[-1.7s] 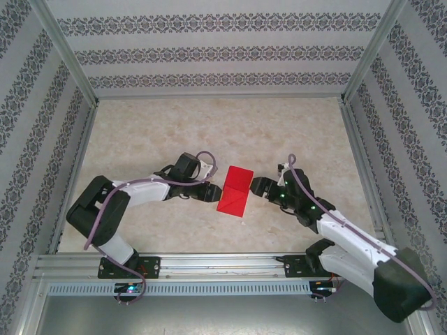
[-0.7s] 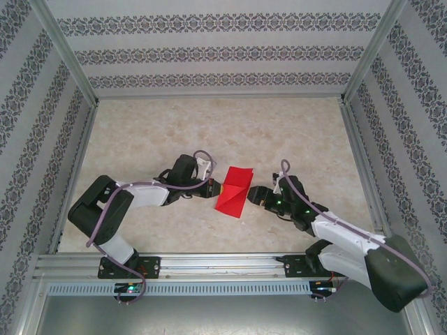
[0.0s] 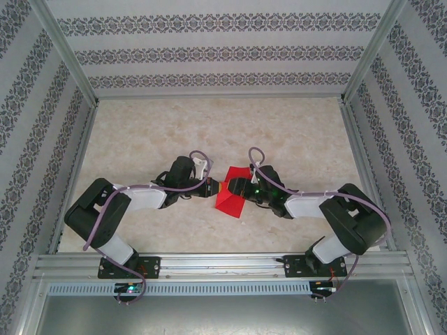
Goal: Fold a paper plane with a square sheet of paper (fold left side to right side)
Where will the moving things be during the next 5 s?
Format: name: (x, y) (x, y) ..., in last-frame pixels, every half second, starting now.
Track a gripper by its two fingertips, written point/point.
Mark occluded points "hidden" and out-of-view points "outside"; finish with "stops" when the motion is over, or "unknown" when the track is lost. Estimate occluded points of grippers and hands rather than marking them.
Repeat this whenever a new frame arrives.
red paper sheet: (233, 192) (233, 191) (233, 184) (233, 156) (229, 144) (225, 147) (220, 151) (210, 159) (197, 171) (200, 183) (203, 194)
robot's left gripper: (221, 187)/(221, 187) (219, 191)/(220, 191) (213, 178)/(219, 179) (196, 155)/(206, 158) (205, 152)/(208, 156) (209, 153)/(210, 154) (210, 153)/(210, 153) (202, 160)/(202, 160) (194, 176)/(194, 176) (191, 185)/(191, 185) (203, 197)/(207, 198)
robot's right gripper: (229, 185)/(238, 189) (229, 188)/(235, 190) (231, 185)/(231, 185) (233, 156)/(233, 156) (225, 150)/(225, 150) (219, 151)/(219, 151) (221, 153)/(222, 151) (236, 159)/(245, 158) (257, 175)/(279, 178) (273, 175)/(295, 182) (272, 178)/(293, 186)

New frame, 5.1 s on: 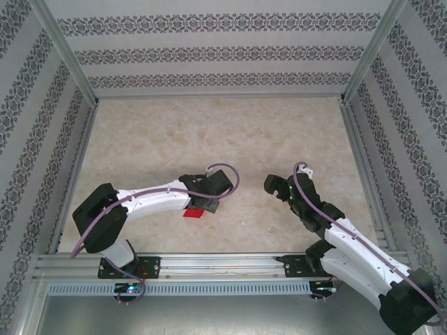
red paper sheet: (204, 197) (203, 197) (202, 197) (201, 197) (208, 199) (212, 201) stops
robot's left gripper: (205, 198)/(209, 200) (213, 187)/(223, 189) (184, 175)/(195, 174) (176, 176)/(188, 174) (184, 185)/(194, 183) (194, 201)/(201, 199) (199, 203)/(204, 201) (201, 202)/(206, 200) (202, 200)/(207, 198) (204, 195)/(209, 193) (206, 194)/(206, 194)
robot's right gripper: (270, 179)/(292, 187) (259, 184)/(278, 192) (218, 191)/(227, 193) (209, 201)/(210, 201) (216, 201)/(216, 201) (222, 204)/(222, 204) stops

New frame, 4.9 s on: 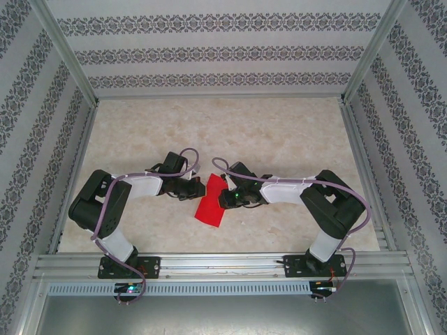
robot's left gripper: (206, 194)/(206, 194) (204, 195)/(204, 195) (205, 194)/(205, 194) (206, 194)/(206, 194) (206, 194)/(206, 194) (198, 189)/(204, 186) (202, 182)/(205, 181) (212, 186)/(213, 186) (212, 190)/(213, 189) stops
robot's right gripper: (221, 204)/(222, 204) (220, 201)/(231, 197) (208, 228)/(220, 214) (202, 224)/(212, 211) (206, 218)/(207, 216) (209, 218)/(210, 218) (207, 222)/(207, 222) (206, 222)/(206, 222) (209, 219)/(209, 219) (220, 215)/(220, 215) (221, 209)/(221, 209)

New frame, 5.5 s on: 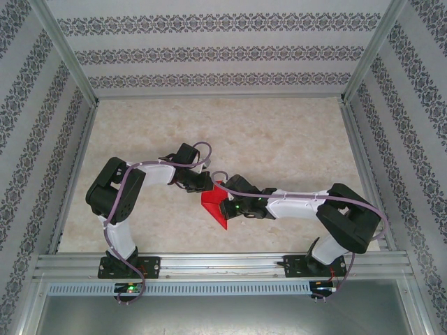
robot's left gripper: (212, 190)/(213, 189) (212, 189)/(213, 189) (212, 189)/(213, 189) (212, 189)/(213, 189) (212, 188)/(214, 188) (205, 172)/(211, 172) (194, 180)/(197, 179) (205, 196)/(207, 196) (210, 204)/(213, 203) stops

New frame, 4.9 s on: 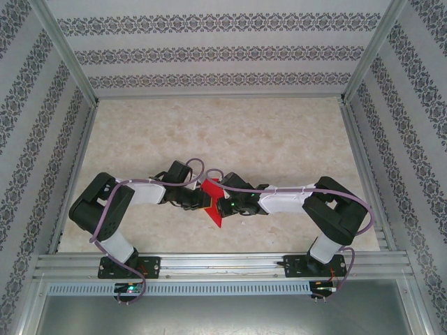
robot's right gripper: (220, 209)/(220, 209) (222, 207)/(226, 206) (220, 211)/(221, 211) (212, 219)/(213, 219) stops

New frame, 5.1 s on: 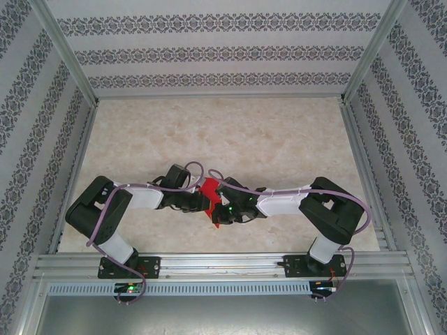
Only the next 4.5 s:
red paper sheet: (212, 198) (211, 198) (210, 198) (213, 197) (217, 196) (219, 195) stops
robot's left gripper: (209, 207)/(211, 207) (204, 202)/(205, 201) (192, 188)/(193, 187) (207, 204)/(209, 204) (214, 203)/(215, 203) stops
robot's right gripper: (215, 221)/(215, 221) (215, 222)/(215, 222) (215, 221)/(215, 221) (223, 218)/(223, 218) (223, 218)/(223, 218) (223, 217)/(223, 217) (220, 215)/(220, 215) (220, 216)/(221, 217) (222, 220)/(222, 220) (226, 224)/(226, 224)

